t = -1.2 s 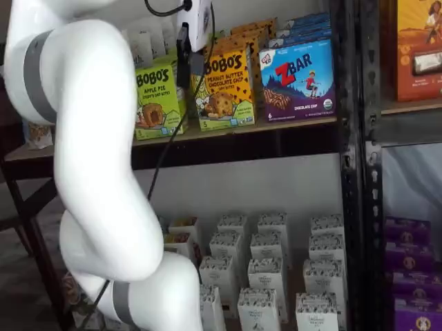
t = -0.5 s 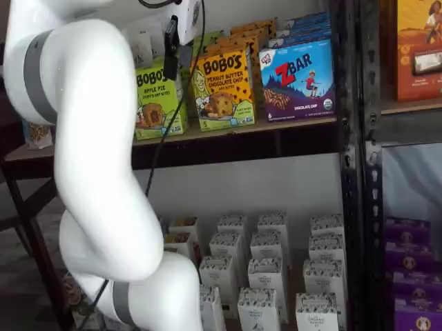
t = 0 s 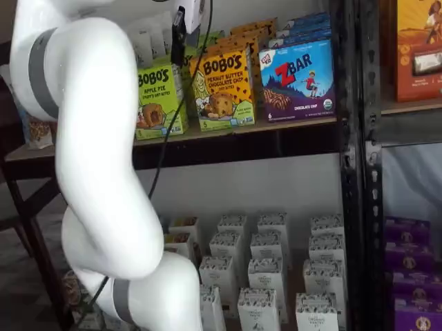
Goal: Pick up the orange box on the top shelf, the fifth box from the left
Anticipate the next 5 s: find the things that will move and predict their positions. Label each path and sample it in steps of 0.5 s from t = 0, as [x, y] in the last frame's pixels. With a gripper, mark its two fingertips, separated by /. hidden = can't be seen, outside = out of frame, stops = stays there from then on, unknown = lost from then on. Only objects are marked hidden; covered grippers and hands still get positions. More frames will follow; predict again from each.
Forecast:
gripper: [178, 62]/[192, 45] [190, 60]/[203, 40] [200, 67]/[211, 49] [204, 74]/[214, 58] [205, 76]/[215, 63] [206, 81]/[216, 68] [206, 83]/[214, 73] [207, 82]/[213, 74] [207, 83]/[213, 75] [207, 83]/[212, 77] [207, 83]/[211, 78]

